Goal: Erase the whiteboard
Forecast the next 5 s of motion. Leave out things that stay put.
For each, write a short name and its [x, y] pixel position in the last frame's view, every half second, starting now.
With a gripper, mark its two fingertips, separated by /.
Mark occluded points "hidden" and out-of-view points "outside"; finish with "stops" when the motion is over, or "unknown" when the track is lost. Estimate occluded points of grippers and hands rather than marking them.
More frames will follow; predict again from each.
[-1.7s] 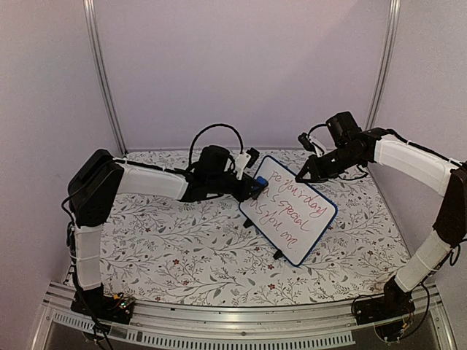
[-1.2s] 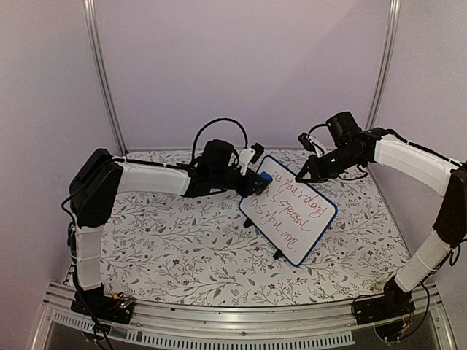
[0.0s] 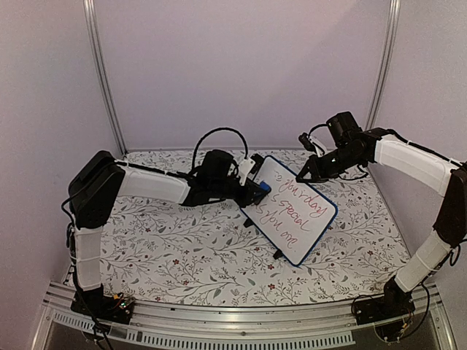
blue eraser: [261, 193] [267, 185] [268, 183] [267, 186] [268, 184] [269, 182] [271, 179] [270, 181] [268, 184] [268, 185] [272, 182]
robot's left gripper: [261, 189]/[265, 193] [271, 172]/[275, 175] [265, 184]/[269, 187] [269, 176]/[273, 179] [267, 180]/[271, 183] [268, 181]/[272, 184] [272, 172]/[276, 175] [269, 179]/[273, 182] [267, 182]/[271, 185] [267, 183]/[271, 186] [272, 178]/[277, 181]

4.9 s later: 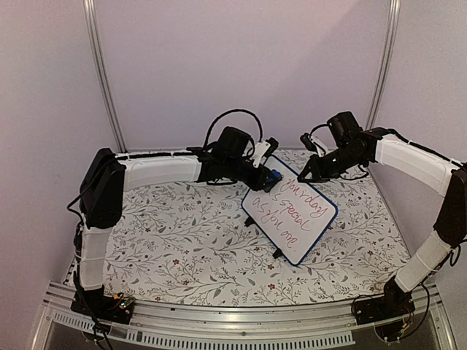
blue eraser: [272, 181] [272, 187] [272, 189] [276, 184] [279, 182] [277, 187] [279, 185] [281, 182] [280, 184] [272, 194] [271, 195]
robot's left gripper: [272, 178]/[276, 181] [274, 179]/[278, 182] [271, 188]/[275, 192] [277, 179]/[281, 182] [280, 179]/[284, 182] [277, 185]/[281, 189] [279, 184]/[283, 187] [282, 179]/[285, 183] [280, 181]/[283, 186] [272, 193]/[275, 197] [272, 192]/[276, 196]

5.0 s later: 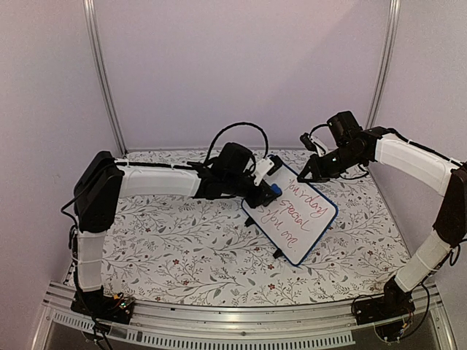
blue eraser: [271, 195] [278, 189] [283, 184] [279, 191] [275, 198] [286, 183] [283, 191] [282, 191] [285, 188] [285, 192] [287, 191]
robot's left gripper: [272, 192]/[276, 196] [278, 188]/[281, 192] [286, 178]/[289, 183] [278, 190]/[282, 195] [275, 194]/[279, 199] [288, 179]/[291, 184] [284, 186]/[287, 191] [282, 190]/[285, 195] [288, 182]/[292, 186] [285, 192]/[288, 197] [290, 187]/[293, 191]

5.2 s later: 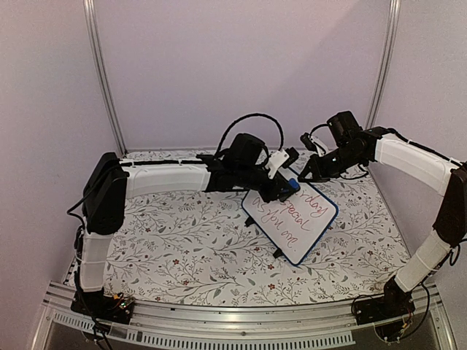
blue eraser: [289, 190] [288, 195] [289, 194] [290, 193] [287, 200] [289, 198] [287, 200] [287, 202] [286, 202] [290, 197] [293, 194]
robot's left gripper: [290, 187]/[293, 192] [288, 194]/[291, 198] [292, 188]/[296, 193] [291, 190]/[295, 195] [286, 199]/[289, 204] [291, 191]/[295, 196] [287, 199]/[290, 204] [290, 193]/[294, 198] [285, 198]/[289, 203] [289, 194]/[293, 199] [294, 189]/[298, 194]

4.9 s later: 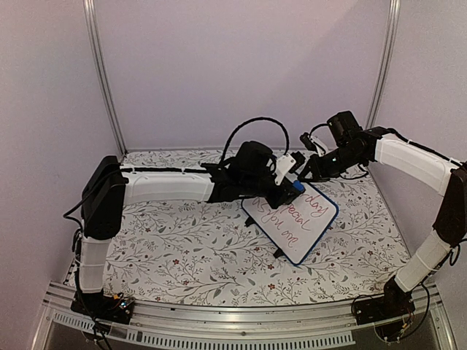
blue eraser: [294, 192] [289, 201] [296, 194] [288, 205] [294, 198] [293, 200] [293, 200] [296, 200] [298, 199] [296, 203] [292, 209]
robot's left gripper: [294, 189]/[298, 193] [288, 197]/[292, 202] [296, 189]/[300, 194] [288, 202]/[291, 207] [294, 193]/[298, 198] [292, 196]/[296, 201] [292, 198]/[296, 202] [296, 193]/[300, 198] [293, 200]/[297, 205] [300, 194]/[304, 199] [292, 206]/[295, 211]

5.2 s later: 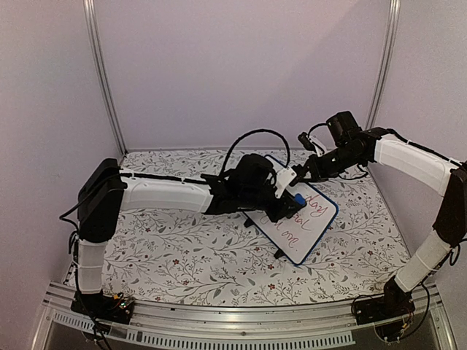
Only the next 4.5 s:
robot's left gripper: [296, 202]/[300, 206] [303, 193]/[307, 197] [296, 203]/[300, 208] [300, 199]/[304, 203] [298, 199]/[302, 204] [297, 200]/[300, 204] [296, 200]/[300, 204] [297, 200]/[301, 204] [296, 200]/[300, 204] [291, 203]/[295, 208]
robot's right gripper: [297, 180]/[298, 180] [297, 180]/[298, 180] [297, 180]/[297, 180] [297, 180]/[298, 180] [296, 180]/[297, 180] [296, 179]/[296, 179] [296, 180]/[296, 180] [296, 180]/[296, 180] [294, 179]/[296, 179] [287, 181]/[295, 181]

